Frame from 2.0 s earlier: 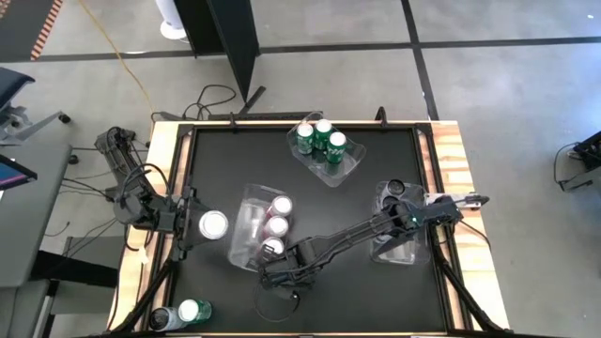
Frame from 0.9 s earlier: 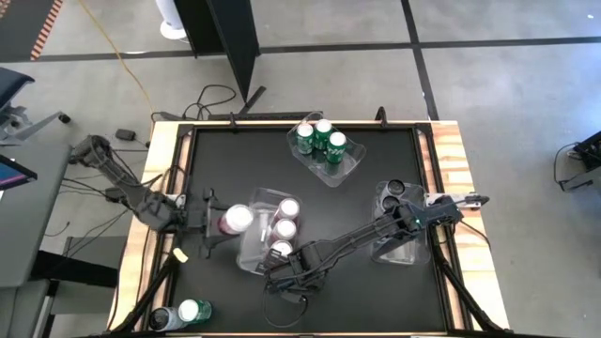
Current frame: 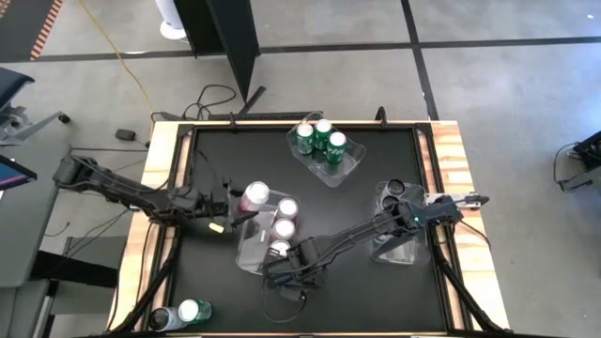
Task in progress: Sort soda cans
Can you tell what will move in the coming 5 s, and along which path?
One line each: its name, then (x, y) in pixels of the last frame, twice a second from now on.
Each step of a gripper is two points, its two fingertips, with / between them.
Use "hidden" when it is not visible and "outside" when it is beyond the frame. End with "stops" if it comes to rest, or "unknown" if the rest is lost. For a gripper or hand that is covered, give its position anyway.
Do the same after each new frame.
red soda can: (253, 198) (261, 194) (262, 195) (262, 196) (262, 198) (261, 200) (260, 203) (257, 206) (256, 208) stops
right gripper: (259, 267)/(263, 270) (258, 266)/(262, 269) (257, 266)/(261, 270) (258, 265)/(261, 273) (264, 269)/(266, 278) (270, 267)/(273, 278) (264, 235)/(267, 249) (253, 210)/(256, 227) (244, 200)/(247, 217) (239, 194)/(241, 209) (234, 189)/(237, 201)

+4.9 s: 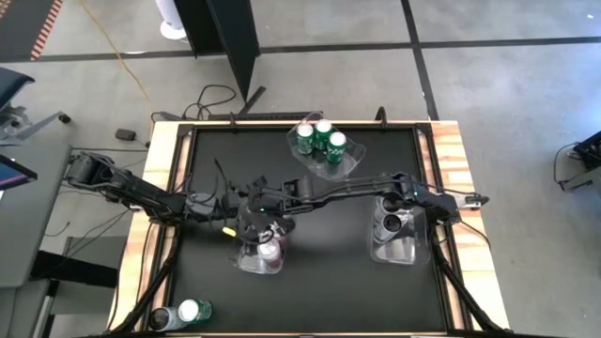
clear plastic bin: (262, 233) (262, 233) (262, 233) (262, 233) (262, 233) (262, 233) (262, 233) (261, 230) (263, 224) stops
left gripper: (261, 200)/(263, 223) (261, 194)/(263, 226) (260, 188)/(257, 212) (245, 205)/(241, 226) (239, 222)/(234, 243) (233, 239)/(227, 261) (231, 245)/(225, 267) (232, 244)/(226, 266) (235, 247)/(230, 267) (239, 251)/(233, 267) (242, 253)/(237, 264)
right gripper: (234, 189)/(237, 201) (234, 188)/(237, 199) (239, 212)/(243, 222) (254, 229)/(257, 237) (262, 251)/(265, 259) (270, 274)/(273, 280) (270, 281)/(273, 287) (266, 276)/(268, 282) (265, 269)/(267, 275) (266, 267)/(268, 274) (270, 274)/(272, 281)

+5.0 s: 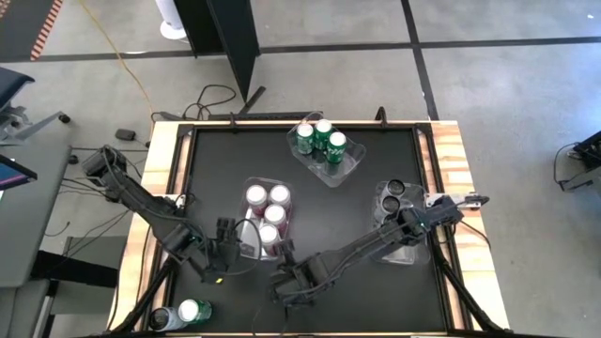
left gripper: (242, 253)/(237, 264) (243, 254)/(238, 264) (243, 254)/(239, 264) (244, 254)/(239, 265) (237, 257)/(232, 267) (205, 281)/(194, 286) (201, 292)/(185, 298) (205, 298)/(184, 306) (209, 300)/(186, 312) (211, 303)/(186, 316) (211, 303)/(187, 317)
right gripper: (270, 274)/(272, 281) (265, 266)/(267, 273) (263, 264)/(265, 270) (264, 264)/(266, 270) (270, 274)/(272, 281) (271, 282)/(273, 289) (268, 278)/(270, 285) (265, 272)/(267, 278) (264, 268)/(266, 275) (268, 262)/(270, 269) (272, 261)/(273, 268)

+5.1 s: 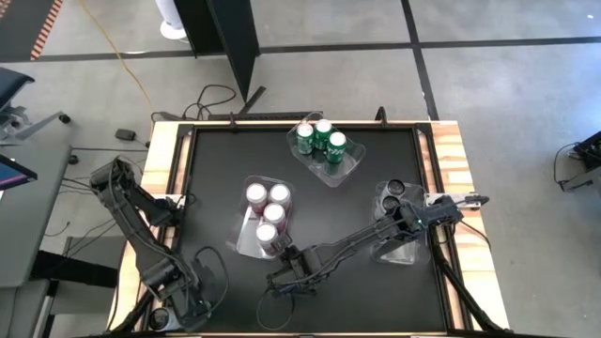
green soda can: hidden hidden hidden hidden hidden (206, 297) (243, 239) (286, 169) (297, 160) (308, 150) (313, 147)
left gripper: (211, 303)/(187, 317) (210, 303)/(188, 318) (208, 303)/(189, 319) (207, 302)/(190, 319) (208, 300)/(191, 317) (215, 288)/(200, 307) (248, 230)/(239, 251) (287, 161)/(283, 180) (301, 154)/(293, 170) (315, 147)/(303, 161) (321, 144)/(307, 157)
right gripper: (272, 261)/(274, 268) (272, 261)/(274, 268) (272, 261)/(274, 268) (274, 261)/(276, 267) (280, 260)/(281, 266) (290, 258)/(292, 265) (322, 254)/(325, 262) (357, 257)/(359, 263) (363, 266)/(365, 271) (369, 274)/(371, 279) (372, 278)/(374, 283)

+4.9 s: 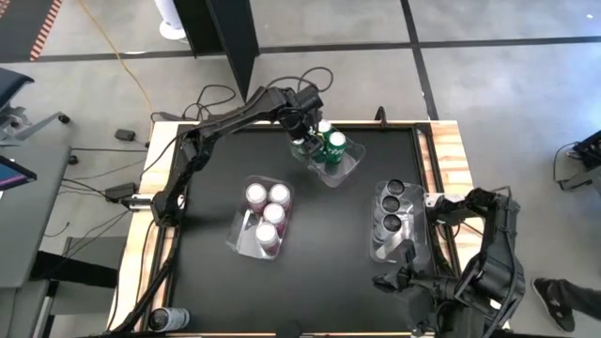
left gripper: (320, 144)/(307, 157) (322, 146)/(309, 158) (322, 146)/(308, 158) (324, 146)/(310, 158) (324, 146)/(310, 158) (328, 152)/(311, 159) (329, 155)/(311, 160) (332, 159)/(308, 158) (331, 158)/(308, 156) (330, 164)/(315, 171) (324, 183)/(316, 192)
right gripper: (372, 278)/(374, 283) (372, 278)/(374, 283) (372, 278)/(374, 283) (380, 288)/(382, 293) (378, 285)/(380, 290) (377, 288)/(378, 293) (374, 287)/(376, 292) (374, 287)/(376, 292) (373, 286)/(375, 291) (365, 276)/(366, 280) (353, 262)/(355, 267)

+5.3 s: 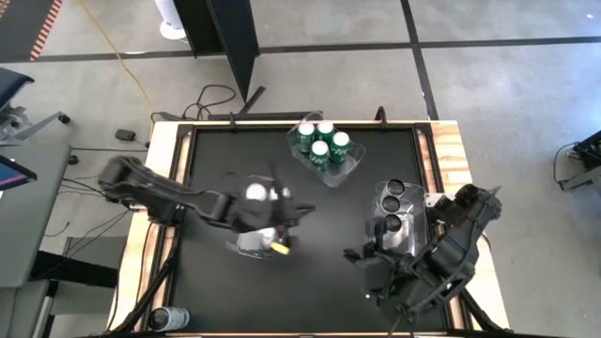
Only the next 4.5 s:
left gripper: (315, 207)/(311, 210) (267, 224)/(266, 228) (257, 243)/(255, 245) (244, 252)/(242, 255) (231, 258)/(229, 261) (218, 266)/(216, 269) (199, 284)/(195, 288) (172, 296)/(168, 300) (179, 284)/(174, 291) (188, 289)/(174, 298)
right gripper: (343, 251)/(345, 255) (318, 233)/(319, 238) (292, 235)/(293, 239) (279, 248)/(280, 252) (272, 264)/(274, 269) (265, 283)/(267, 288) (242, 293)/(245, 299) (209, 293)/(218, 307) (222, 289)/(227, 306) (246, 291)/(247, 300)

